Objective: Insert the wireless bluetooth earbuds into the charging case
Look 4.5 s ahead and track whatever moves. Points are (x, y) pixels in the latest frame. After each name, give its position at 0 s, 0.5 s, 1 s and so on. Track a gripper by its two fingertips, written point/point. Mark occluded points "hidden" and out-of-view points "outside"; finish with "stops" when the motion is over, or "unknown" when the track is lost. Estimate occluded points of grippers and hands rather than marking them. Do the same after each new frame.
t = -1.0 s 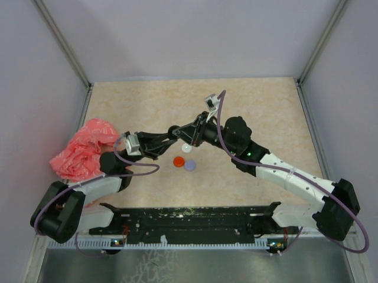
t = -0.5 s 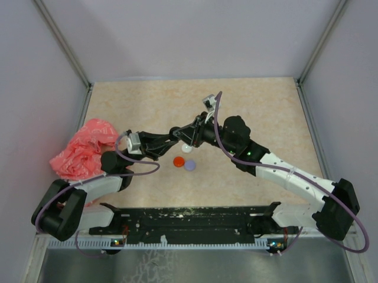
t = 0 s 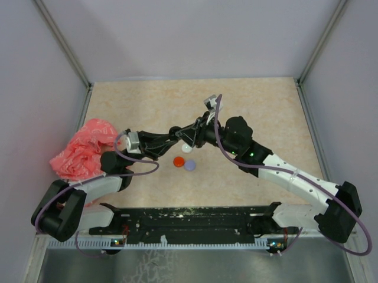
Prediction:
black round charging case: (175, 133) (179, 139) (180, 140) (182, 143) (176, 144) (174, 142) (176, 145) (176, 149) stops
robot's left gripper: (176, 136)/(178, 140) (180, 141)/(181, 145) (181, 143)/(182, 147) (182, 143)/(183, 146) (176, 147)/(177, 149) (173, 142)/(175, 143) (175, 146)/(178, 145) (171, 151)/(178, 149) (144, 137)/(160, 136) (110, 136)/(130, 138)
robot's right gripper: (176, 132)/(180, 129) (187, 127)/(196, 119) (180, 141)/(185, 133) (182, 144)/(183, 135) (202, 134)/(213, 126) (215, 145)/(228, 139) (217, 145)/(231, 139) (218, 146)/(232, 140) (223, 148)/(241, 145) (243, 138)/(264, 138)

